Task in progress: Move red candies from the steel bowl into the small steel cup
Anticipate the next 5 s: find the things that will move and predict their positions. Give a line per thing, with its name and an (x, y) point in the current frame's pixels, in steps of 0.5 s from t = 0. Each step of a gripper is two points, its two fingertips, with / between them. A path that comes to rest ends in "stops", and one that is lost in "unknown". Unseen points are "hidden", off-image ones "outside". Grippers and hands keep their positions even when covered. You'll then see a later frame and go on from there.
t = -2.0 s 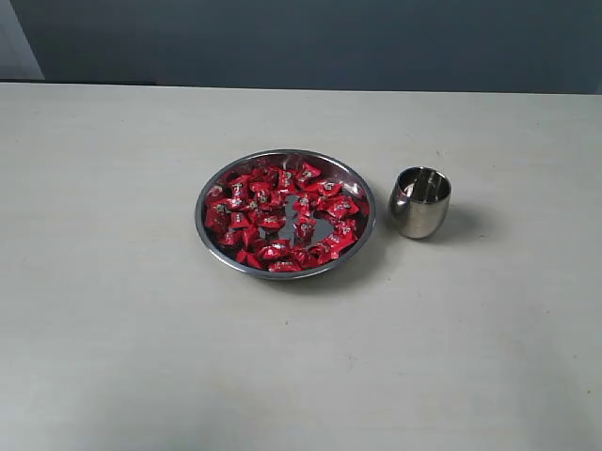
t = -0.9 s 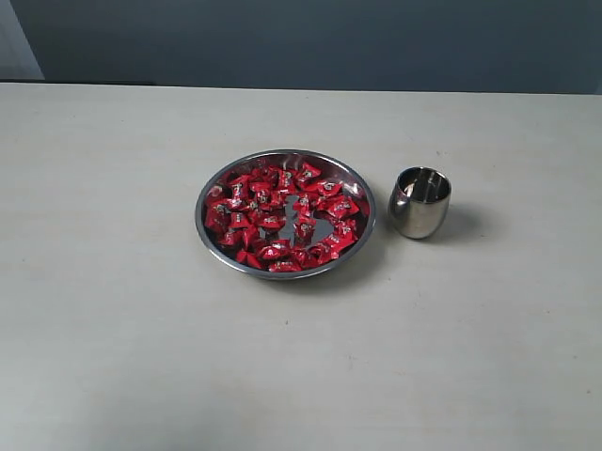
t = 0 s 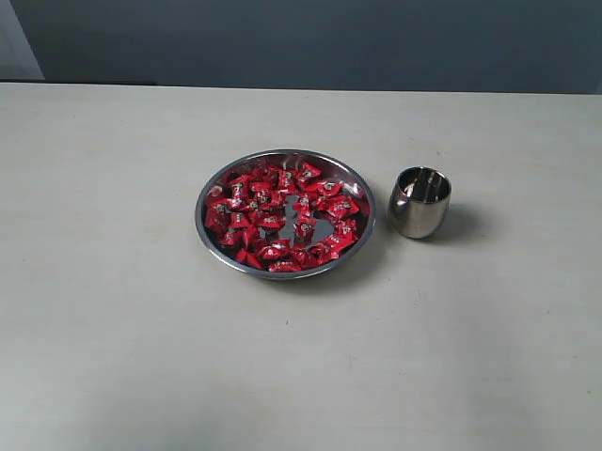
red wrapped candy: (305, 230) (305, 230) (305, 230) (305, 230) (305, 230) (305, 230) (305, 230) (306, 231) (311, 216) (321, 177) (362, 158)
robot's right gripper: outside outside (347, 4)/(347, 4) outside (315, 37)/(325, 34) (287, 164)/(315, 157) (290, 205)/(307, 198) (287, 218)/(310, 206) (289, 238)/(308, 228) (298, 198)/(310, 191) (401, 142)/(415, 136)

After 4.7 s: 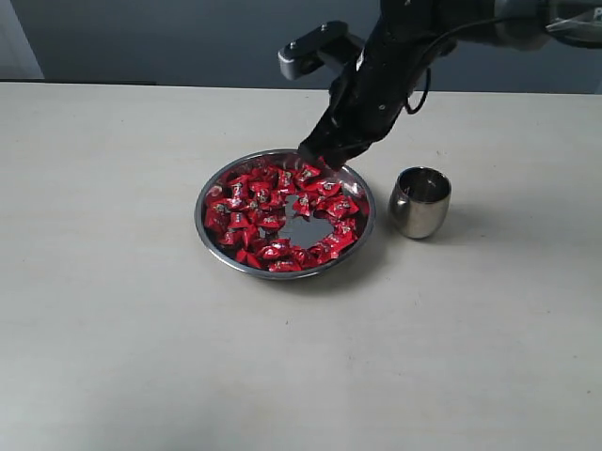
red wrapped candy: (325, 161) (387, 156) (424, 153) hidden hidden hidden hidden hidden hidden hidden hidden
red wrapped candy: (304, 204) (304, 204) (304, 204) (304, 204) hidden (304, 204) hidden hidden (299, 169) (395, 150) (423, 175)
robot's right gripper: (325, 165)/(337, 157) (424, 144)/(439, 140) (415, 157)/(429, 153) (413, 158)/(437, 150) (299, 189)/(321, 179) (278, 196)/(299, 185) (288, 210)/(314, 193) (295, 210)/(308, 201) (299, 170)/(300, 169) (394, 142)/(395, 141) (423, 172)/(426, 171)

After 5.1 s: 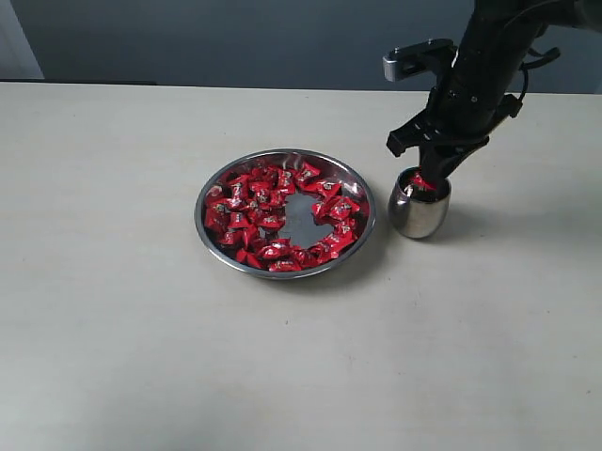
red wrapped candy: (274, 250) (274, 250) (274, 250) (274, 250) (277, 252) (280, 225) (411, 148) (418, 176) (423, 195) stops
robot's right gripper: (418, 178)/(432, 174) (377, 172)/(407, 165) (255, 218)/(284, 205) (245, 253)/(274, 239) (250, 260)/(278, 246) (264, 235)/(276, 228) (386, 148)/(400, 143) (415, 165)/(430, 160) (402, 170)/(426, 162) (270, 175)/(293, 166) (252, 216)/(280, 202)

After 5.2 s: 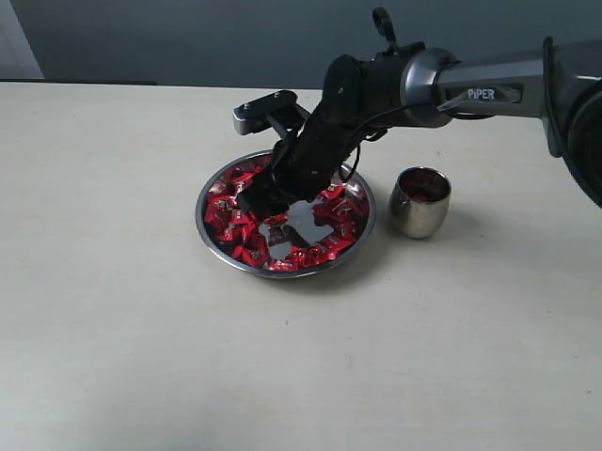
red wrapped candy: (275, 217) hidden (272, 204) (369, 166) (426, 154) (420, 183) (418, 195) stops
robot's right gripper: (251, 217)/(282, 202) (254, 226)/(283, 211) (271, 202)/(272, 201) (376, 133)/(378, 132) (423, 150)/(424, 150) (393, 170)/(420, 164) (242, 192)/(268, 184) (238, 231)/(262, 222) (243, 246)/(265, 237) (260, 229)/(272, 223) (349, 142)/(362, 137)

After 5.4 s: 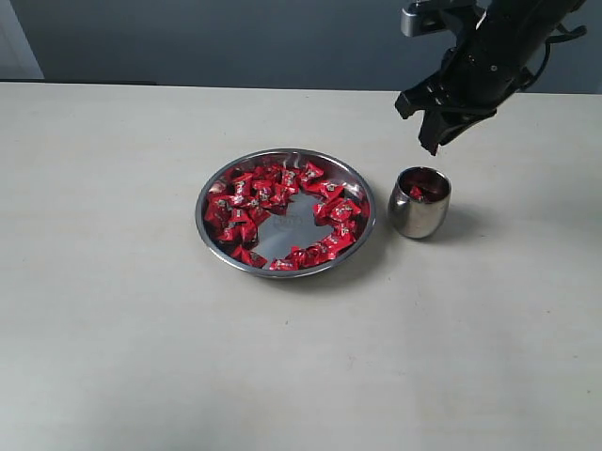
red wrapped candy: (230, 234) (230, 234) (230, 234) (230, 234) (230, 232) (279, 200) (361, 147) (416, 153) (427, 185) (427, 192) (427, 192)
robot's right gripper: (415, 143)/(428, 140) (413, 169)/(434, 163) (336, 153)/(360, 154) (224, 217)/(250, 209) (232, 233)/(255, 226) (246, 215)/(246, 215) (347, 145)/(348, 144) (426, 150)/(427, 150) (414, 172)/(434, 167) (322, 162)/(349, 160) (236, 217)/(263, 209)

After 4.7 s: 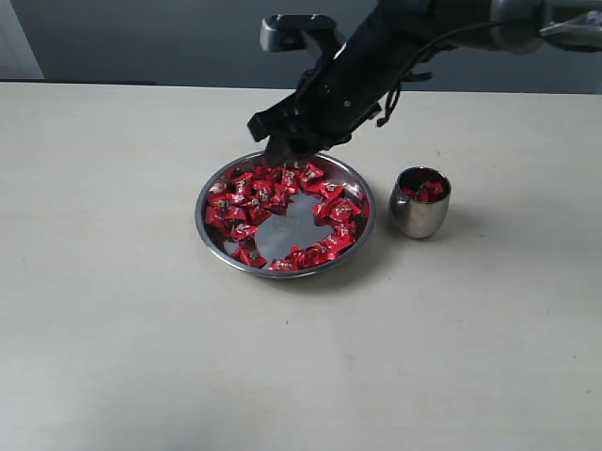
red wrapped candy: (243, 232) (242, 232) (239, 231) (265, 206) (333, 150) (409, 167) (416, 186) (414, 189) stops
robot's right gripper: (260, 162)/(288, 156) (235, 229)/(262, 222) (229, 234)/(256, 229) (244, 232)/(245, 232) (300, 159)/(300, 159) (416, 184)/(416, 184) (421, 186)/(423, 186) (407, 166)/(431, 159) (328, 137)/(351, 134) (257, 187)/(280, 180) (258, 204)/(280, 197)

